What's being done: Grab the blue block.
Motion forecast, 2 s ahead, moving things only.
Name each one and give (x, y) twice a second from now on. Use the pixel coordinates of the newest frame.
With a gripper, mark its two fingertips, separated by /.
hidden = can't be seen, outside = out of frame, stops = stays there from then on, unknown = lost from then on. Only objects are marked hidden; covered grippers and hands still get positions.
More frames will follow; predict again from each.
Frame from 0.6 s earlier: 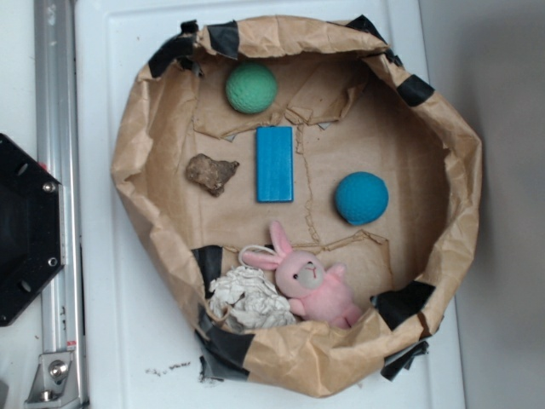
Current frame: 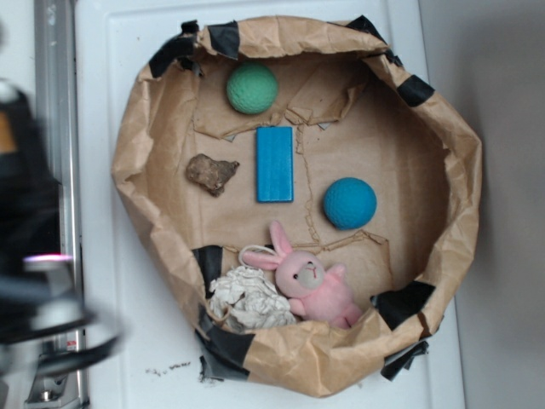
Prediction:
blue dimpled ball: (349, 204) (349, 189) (347, 183) (343, 183) (341, 183)
black robot gripper: (47, 261)/(78, 319) (188, 195)/(236, 238) (247, 169)/(295, 202) (255, 167)/(292, 199) (255, 169)/(289, 199)

